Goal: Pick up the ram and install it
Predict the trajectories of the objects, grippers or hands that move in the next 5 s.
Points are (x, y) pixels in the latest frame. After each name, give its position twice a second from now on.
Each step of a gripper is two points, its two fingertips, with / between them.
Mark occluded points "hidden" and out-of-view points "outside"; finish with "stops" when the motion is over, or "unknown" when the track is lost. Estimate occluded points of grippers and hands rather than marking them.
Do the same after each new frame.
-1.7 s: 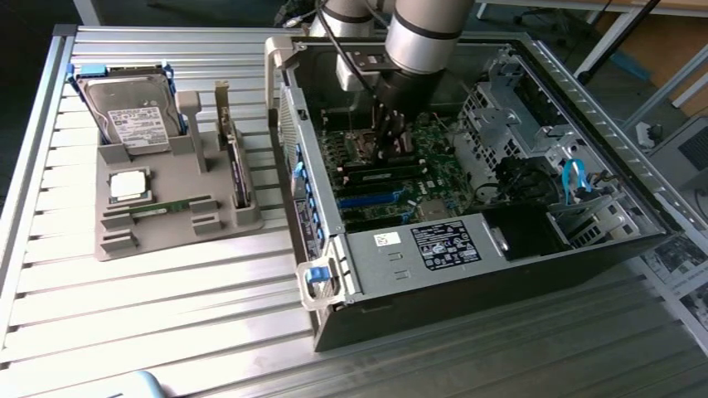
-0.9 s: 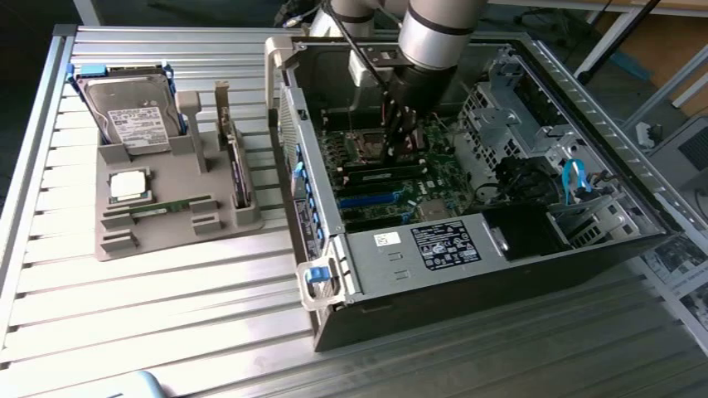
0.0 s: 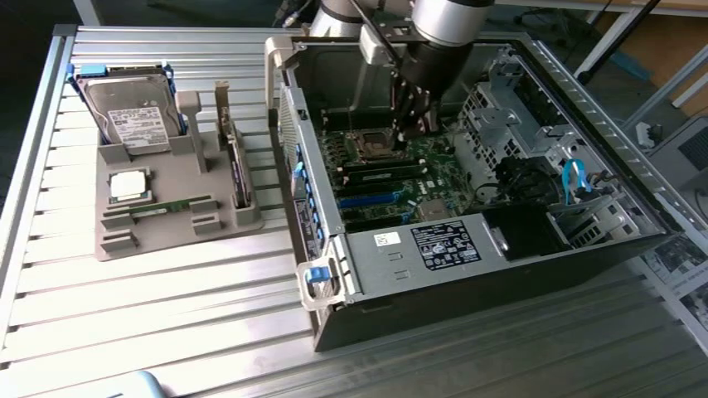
gripper: (398, 146)/(398, 147) (403, 140)/(403, 140) (408, 139)/(408, 139) (414, 138)/(414, 138) (422, 137)/(422, 138) (429, 137)/(429, 137) (436, 136)/(437, 136) (442, 135)/(442, 135) stops

